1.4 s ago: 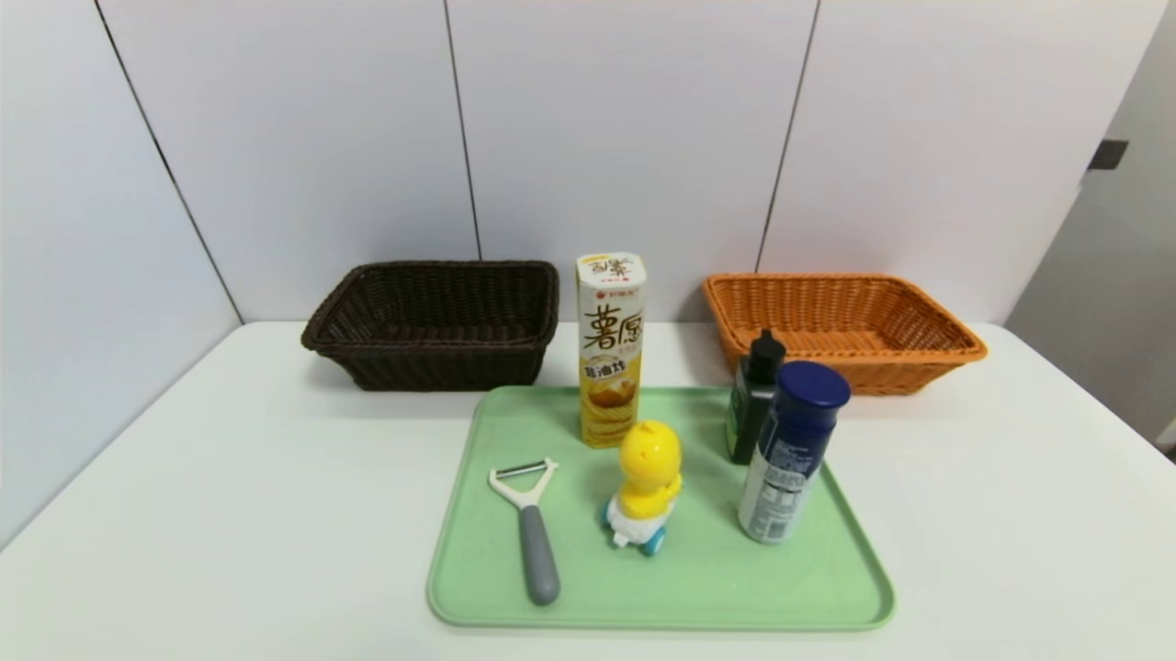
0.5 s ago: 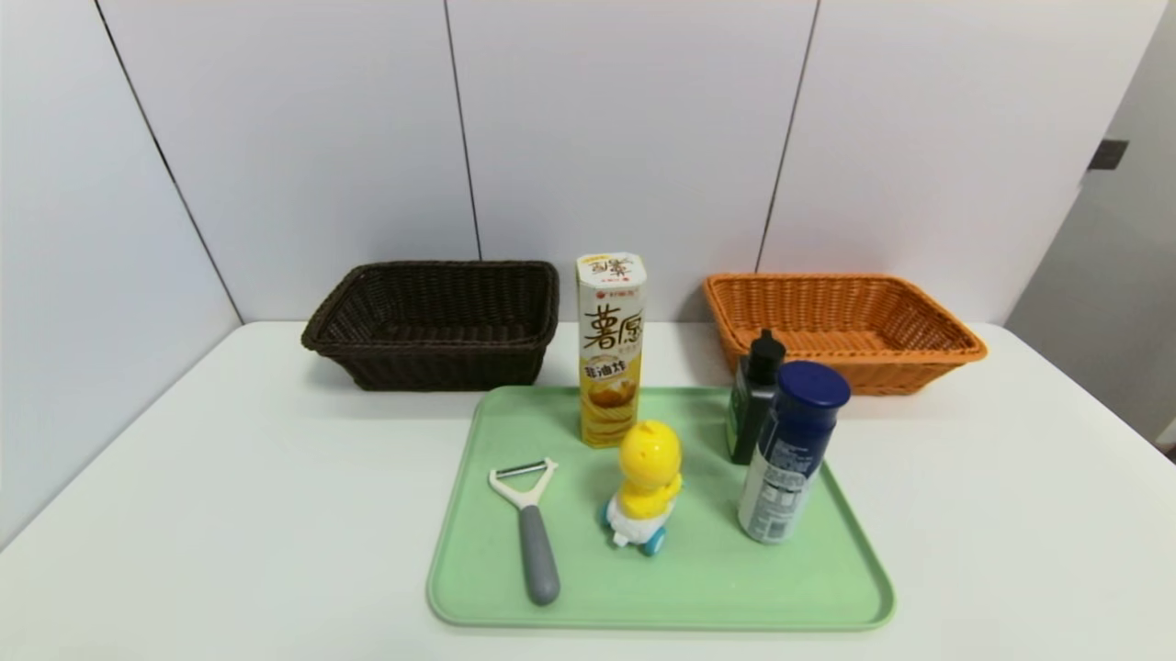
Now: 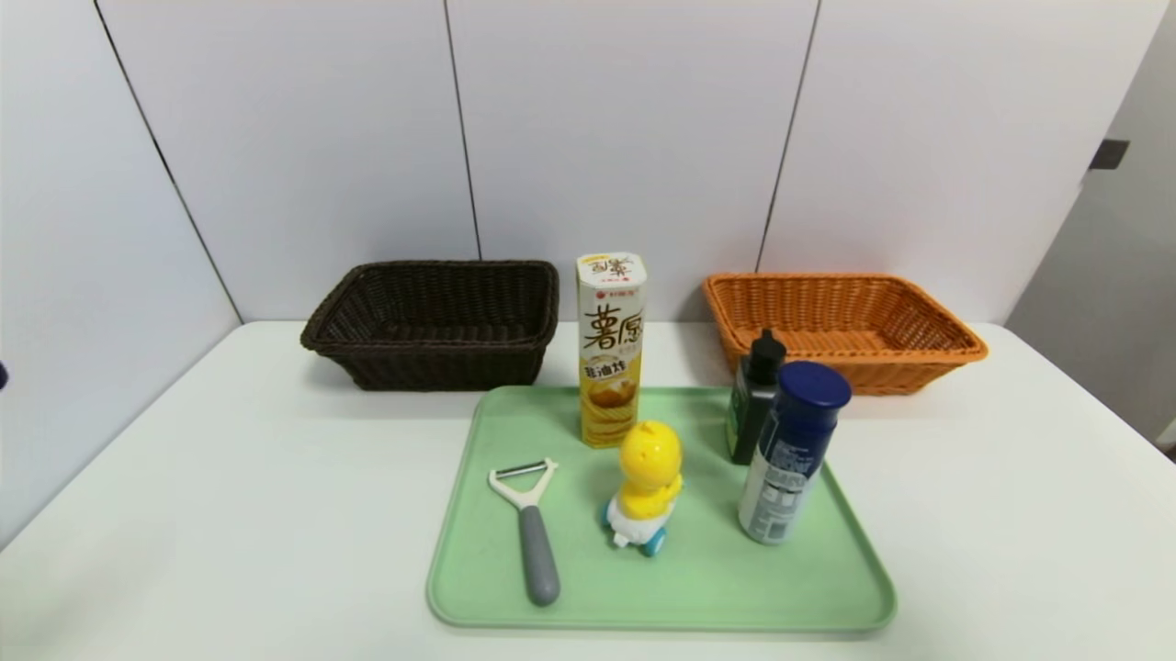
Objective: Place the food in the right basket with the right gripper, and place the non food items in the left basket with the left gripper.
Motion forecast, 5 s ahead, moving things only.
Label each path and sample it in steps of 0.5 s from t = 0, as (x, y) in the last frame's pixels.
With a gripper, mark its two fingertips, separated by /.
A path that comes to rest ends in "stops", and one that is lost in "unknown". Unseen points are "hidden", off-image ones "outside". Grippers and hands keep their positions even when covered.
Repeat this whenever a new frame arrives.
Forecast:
robot's left gripper: outside (5, 366)/(141, 356) (146, 442)/(267, 438) (253, 426)/(363, 430) (283, 438)/(389, 446) (289, 441)/(394, 447) (290, 444)/(395, 450) (293, 445)/(398, 451) (300, 446)/(403, 454) stops
robot's right gripper: outside (1117, 205)/outside (957, 441)/(1072, 404) (911, 572)/(1002, 509) (840, 542)/(925, 490) (798, 518)/(892, 485) (764, 503)/(857, 472) (752, 490)/(847, 465) (739, 470)/(834, 452) (740, 469)/(835, 453) (737, 460)/(831, 446)

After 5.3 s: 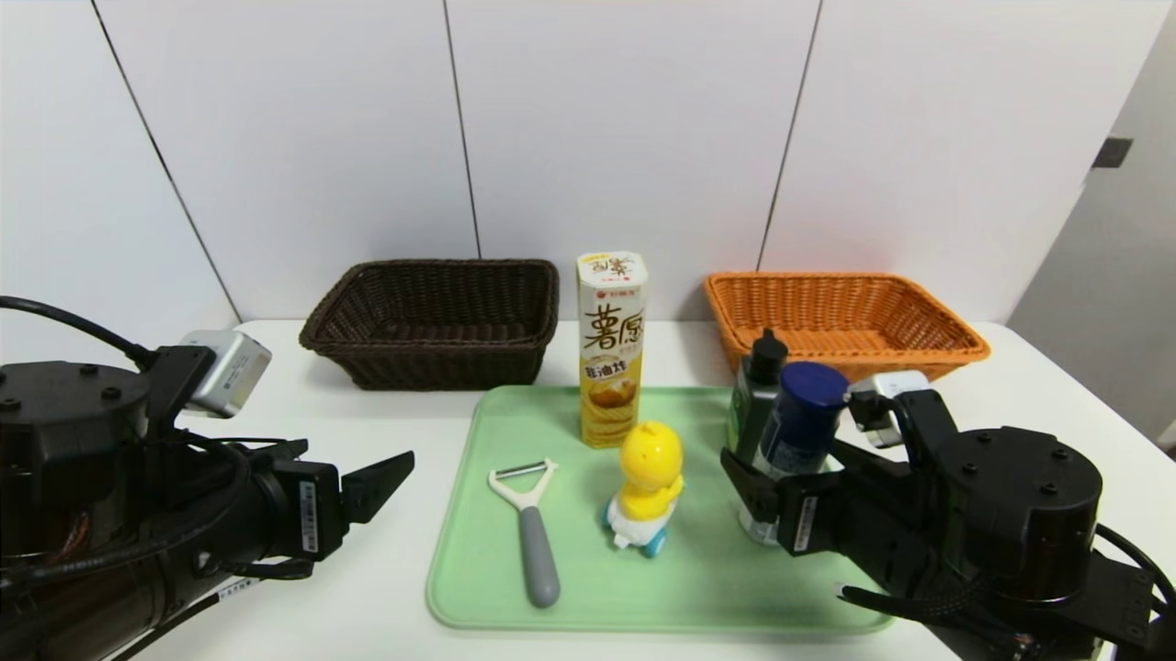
blue and white bottle: (792, 452) (796, 453) (831, 459) (944, 393) (1010, 252) (972, 180) (905, 212) (885, 246) (883, 261) (880, 275) (886, 268)
robot's left gripper: (302, 451)/(406, 459) (303, 451)/(407, 459) (303, 452)/(406, 460) (304, 451)/(408, 459) (307, 447)/(410, 455) (317, 428)/(419, 434) (323, 417)/(425, 422) stops
robot's right gripper: (733, 459)/(827, 445) (755, 453)/(799, 447) (778, 465)/(821, 458) (864, 411)/(912, 405) (980, 266)/(1026, 273) (921, 160)/(963, 165) (884, 215)/(919, 218) (870, 245)/(903, 248) (867, 261)/(900, 264) stops

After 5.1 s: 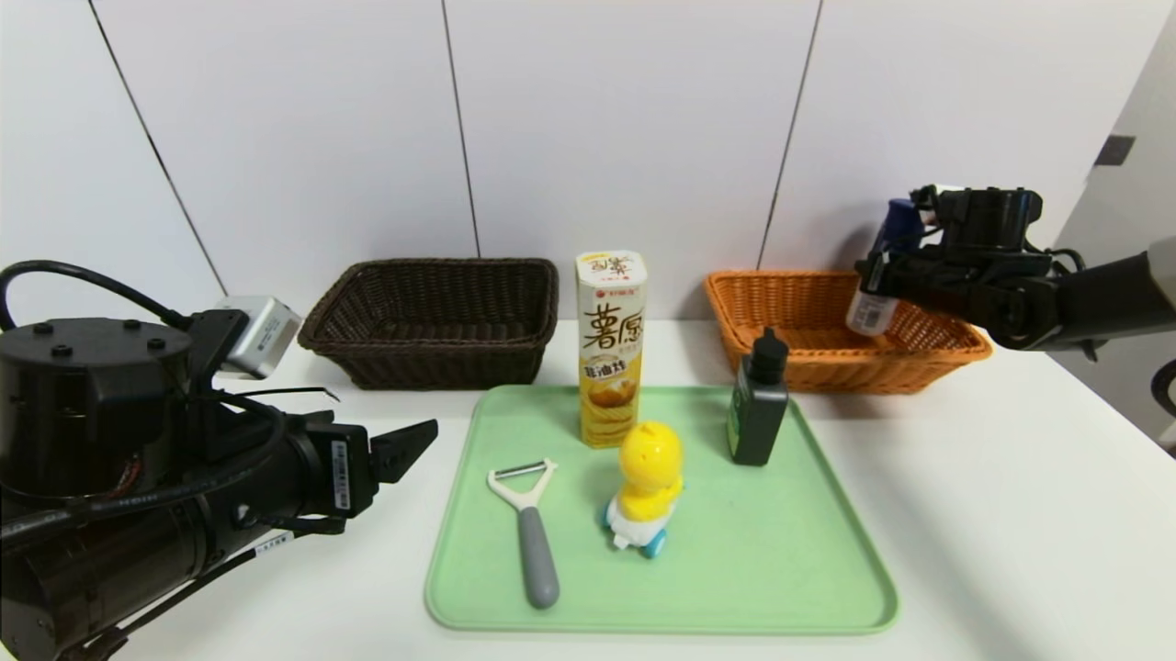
robot's left gripper: (330, 421)/(430, 427) (328, 421)/(429, 426) (335, 396)/(436, 400) (409, 390)/(510, 406) (527, 454)/(641, 491) (555, 499)/(664, 543) (572, 498)/(680, 549) (590, 491)/(695, 543) (609, 487)/(715, 540) (608, 492)/(710, 544) (607, 474)/(707, 520)
robot's right gripper: (869, 265)/(903, 269) (860, 266)/(919, 272) (899, 221)/(981, 228) (968, 147)/(1067, 160) (1012, 47)/(1122, 67) (1009, 56)/(1116, 88) (1001, 76)/(1107, 105) (997, 93)/(1104, 120) (1000, 101)/(1107, 128) (973, 122)/(1076, 140) (966, 238)/(1075, 233)

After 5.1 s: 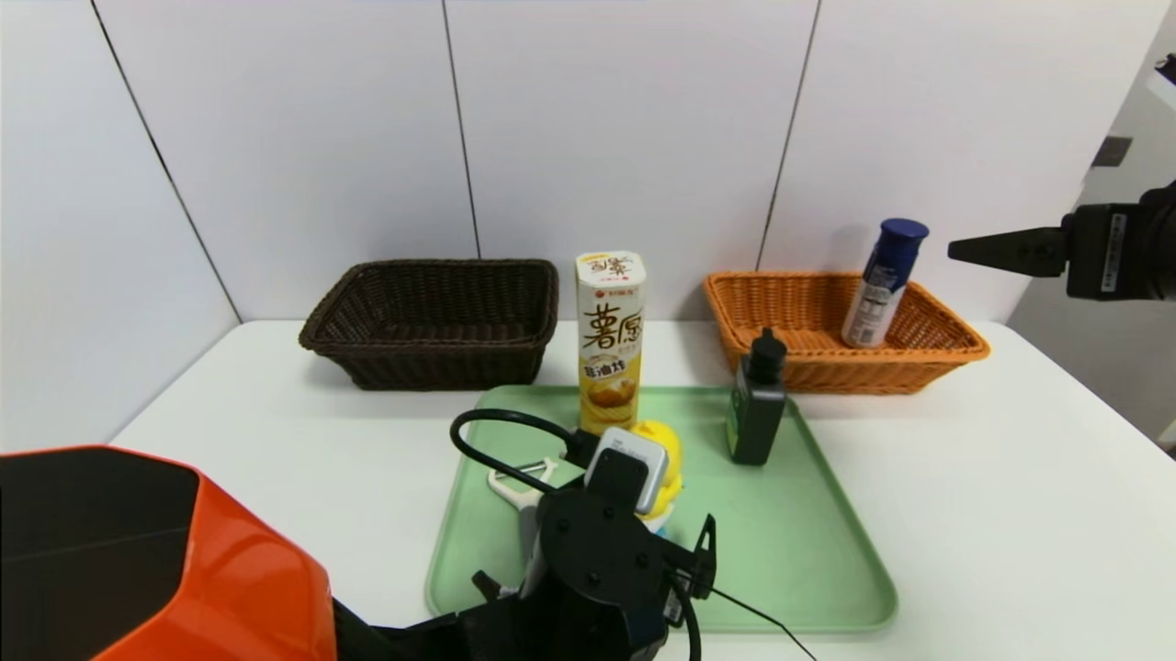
yellow duck toy: (645, 488) (645, 488) (645, 488) (645, 488) (645, 488) (645, 488) (642, 491) (642, 486) (647, 473) (634, 385) (610, 246)
robot's left gripper: (608, 474)/(708, 520) (609, 462)/(706, 503) (612, 463)/(707, 503) (616, 456)/(709, 496) (612, 454)/(703, 493) (612, 455)/(703, 494) (629, 464)/(683, 488) (634, 467)/(676, 485) (646, 449)/(687, 467) (655, 428)/(699, 447) (625, 280)/(681, 286)
robot's right gripper: (968, 250)/(1077, 245) (962, 299)/(1066, 291) (953, 333)/(1055, 324) (950, 346)/(1051, 337) (950, 352)/(1051, 343) (952, 357)/(1053, 347) (956, 361)/(1059, 349) (960, 362)/(1063, 350) (963, 370)/(1066, 359) (965, 377)/(1069, 366) (961, 387)/(1065, 376)

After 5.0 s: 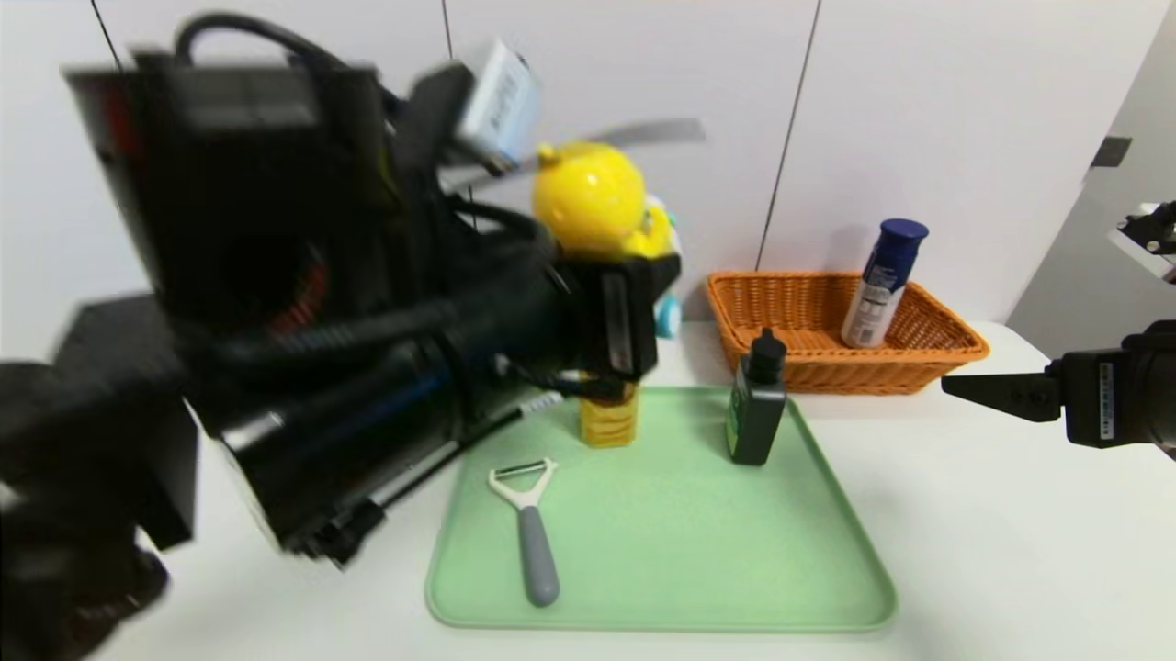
yellow duck toy: (610, 246) (339, 140) (327, 204) (369, 247) (392, 274) (404, 291) (412, 305) (412, 305) hidden hidden hidden
robot's left gripper: (625, 280)/(681, 286) (337, 124)/(381, 113) (326, 229)/(362, 223) (368, 260)/(400, 258) (392, 283)/(421, 282) (403, 303)/(431, 301) (390, 302)/(440, 298) (356, 246)/(434, 240) (406, 376)/(519, 347) (450, 488)/(566, 440) (462, 523)/(574, 483)
robot's right gripper: (961, 387)/(1065, 376) (957, 385)/(1059, 374) (953, 388)/(1055, 377) (947, 387)/(1048, 376) (947, 388)/(1049, 378) (947, 389)/(1049, 379) (945, 390)/(1046, 380) (939, 401)/(1039, 392) (931, 411)/(1029, 402) (924, 401)/(1021, 393) (917, 399)/(1012, 390)

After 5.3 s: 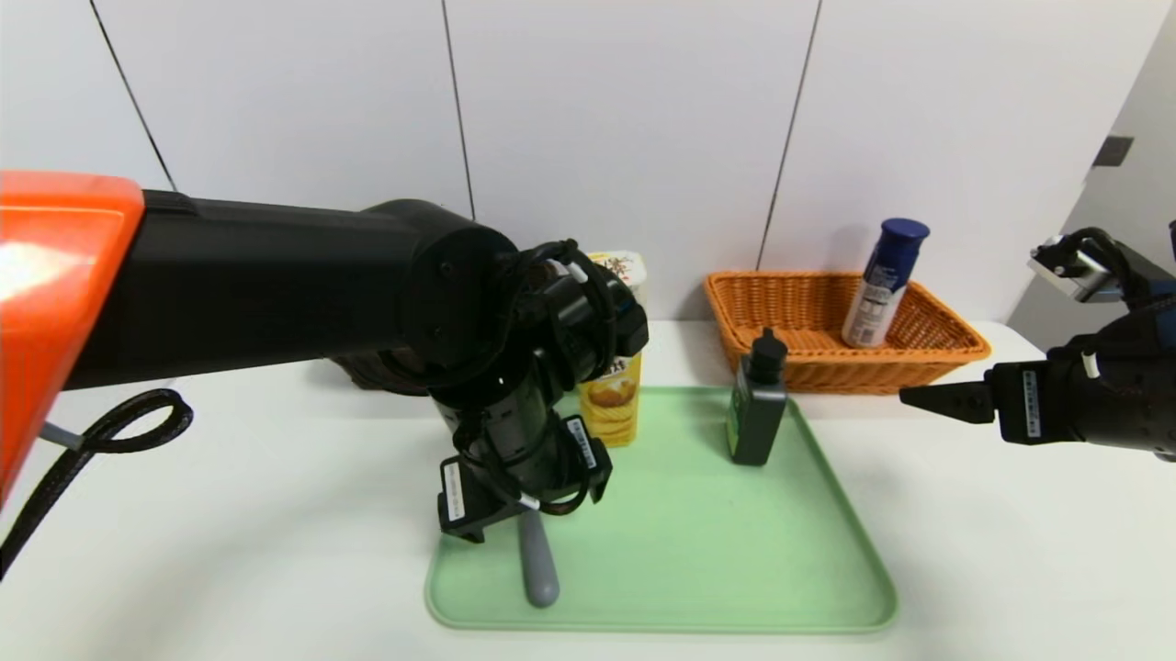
gray-handled peeler: (531, 527) (531, 527) (531, 527) (531, 527) (531, 527) (529, 525) (511, 492) (467, 391) (442, 252) (466, 244) (472, 272)
robot's left gripper: (482, 531)/(588, 490) (486, 553)/(590, 515) (487, 560)/(589, 526) (487, 563)/(589, 533) (504, 561)/(573, 542) (534, 553)/(549, 549) (517, 518)/(533, 514) (466, 434)/(484, 428) (431, 251)/(444, 243) (471, 256)/(482, 250) (471, 299)/(481, 295)
robot's right gripper: (917, 399)/(1013, 390) (920, 395)/(1016, 388) (922, 395)/(1018, 388) (922, 396)/(1017, 388) (922, 398)/(1016, 390) (927, 398)/(1022, 390) (938, 403)/(1035, 393) (943, 399)/(1040, 390) (945, 389)/(1044, 381) (942, 361)/(1040, 360) (936, 364)/(1031, 361)

